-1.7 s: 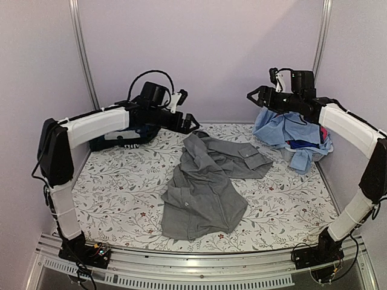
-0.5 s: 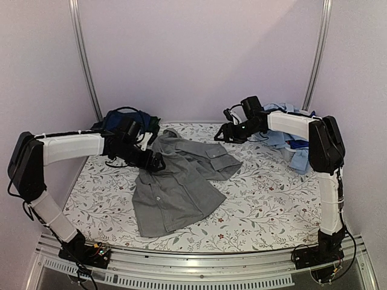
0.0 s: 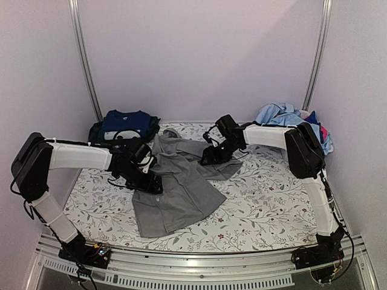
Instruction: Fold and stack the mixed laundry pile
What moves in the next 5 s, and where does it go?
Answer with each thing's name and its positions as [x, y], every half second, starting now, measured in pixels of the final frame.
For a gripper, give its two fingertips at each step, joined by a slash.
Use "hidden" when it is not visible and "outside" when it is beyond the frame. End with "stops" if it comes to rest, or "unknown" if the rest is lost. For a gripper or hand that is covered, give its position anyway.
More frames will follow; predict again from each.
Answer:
grey button-up shirt: [178, 179] [194, 179] [198, 179] [198, 179] [199, 165] [205, 143] [217, 127] [211, 147] [205, 165] [203, 169] [204, 169]
robot's left gripper: [143, 188]/[162, 191] [145, 165]/[162, 166] [168, 182]/[182, 192] [180, 206]/[193, 219] [171, 174]/[171, 174] [162, 91]/[162, 91] [146, 55]/[146, 55] [144, 78]/[144, 78] [124, 117]/[143, 111] [131, 157]/[150, 155] [139, 178]/[152, 178]
robot's right gripper: [203, 164]/[213, 162] [234, 192]/[244, 193] [244, 169]/[255, 170] [249, 186]/[258, 186] [255, 139]/[255, 139] [281, 67]/[281, 67] outside [280, 33]/[280, 33] [243, 81]/[258, 87] [236, 133]/[247, 135] [234, 178]/[243, 178]

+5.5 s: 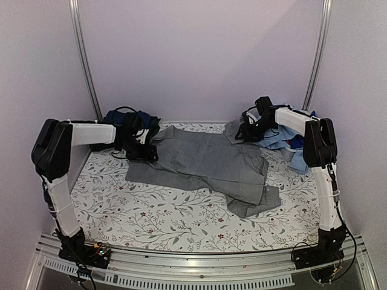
grey button-up shirt: [206, 165] [205, 166] [204, 166] [204, 167] [203, 168] [202, 168] [199, 167] stops
robot's left gripper: [144, 158]/[159, 159] [221, 198]/[227, 210] [246, 208]/[252, 221] [253, 213]/[253, 213] [280, 150]/[280, 150] [232, 167]/[232, 167] [214, 170]/[214, 170] [219, 181]/[217, 191] [158, 157]/[173, 168] [127, 165]/[143, 159] [122, 170]/[140, 166]
robot's right gripper: [235, 139]/[243, 140] [240, 125]/[248, 128] [242, 139]/[249, 143] [239, 156]/[246, 160] [239, 165]/[246, 168] [260, 145]/[266, 146] [245, 181]/[253, 181] [243, 178]/[250, 179] [221, 210]/[230, 200] [211, 251]/[216, 234] [210, 234]/[210, 234]

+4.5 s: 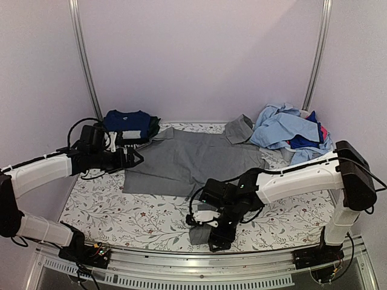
grey button-up shirt: [199, 169] [199, 169] [198, 164] [198, 163] [195, 170] [192, 179] stops
robot's left gripper: [127, 165]/[143, 159] [122, 170]/[140, 166] [119, 190]/[132, 182] [123, 194]/[130, 190] [125, 199]/[125, 199] [112, 215]/[112, 215] [124, 186]/[124, 186] [126, 181]/[127, 181] [118, 182]/[134, 173] [127, 156]/[143, 146] [150, 165]/[165, 166]
robot's right gripper: [211, 251]/[216, 234] [210, 234]/[210, 234] [222, 143]/[222, 143] [229, 140]/[229, 140] [250, 132]/[250, 132] [266, 169]/[266, 169] [249, 137]/[249, 137] [236, 117]/[237, 117] [218, 138]/[218, 138] [204, 172]/[214, 174] [211, 178]/[220, 173]

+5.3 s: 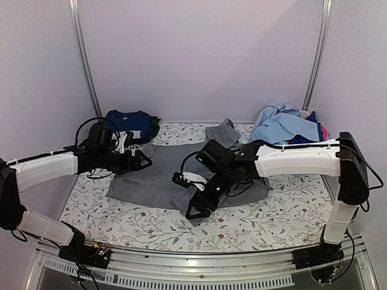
robot's left gripper: [137, 167]/[152, 163] [130, 166]/[145, 161] [129, 162]/[144, 159] [133, 162]/[147, 158] [167, 186]/[178, 182] [185, 197]/[193, 191] [193, 184]/[193, 184] [158, 173]/[158, 173] [139, 179]/[139, 179] [129, 181]/[129, 181] [125, 187]/[127, 187]
robot's right gripper: [188, 217]/[194, 206] [187, 227]/[194, 215] [175, 194]/[175, 194] [219, 199]/[220, 199] [218, 203]/[218, 203] [218, 203]/[219, 203] [215, 195]/[222, 197] [234, 181]/[246, 181] [244, 200]/[258, 200] stops

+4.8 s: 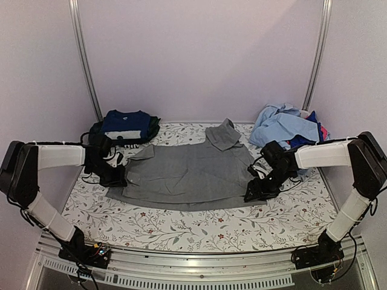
grey button-up shirt: [192, 174] [192, 174] [193, 179] [194, 184] [194, 190] [194, 195] stops
robot's left gripper: [126, 185]/[126, 185] [107, 177]/[118, 170] [105, 193]/[113, 185] [112, 202]/[112, 202] [103, 216]/[107, 210] [116, 163]/[135, 151] [150, 175]/[168, 169] [119, 162]/[136, 152] [122, 154]/[139, 144] stops
robot's right gripper: [245, 201]/[257, 200] [247, 188]/[259, 188] [255, 200]/[266, 203] [263, 209]/[263, 209] [270, 225]/[279, 229] [248, 171]/[258, 176] [238, 182]/[247, 186] [237, 154]/[246, 156] [235, 145]/[247, 146] [234, 149]/[243, 153] [232, 152]/[241, 157]

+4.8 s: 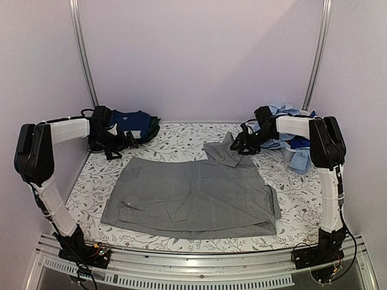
robot's right gripper: [231, 148]/[238, 153] [233, 157]/[242, 162] [231, 152]/[234, 154] [224, 139]/[227, 142] [226, 126]/[236, 128] [225, 137]/[233, 134] [224, 119]/[224, 118] [225, 118]/[236, 117] [222, 139]/[229, 138] [220, 130]/[220, 130] [221, 99]/[230, 103]

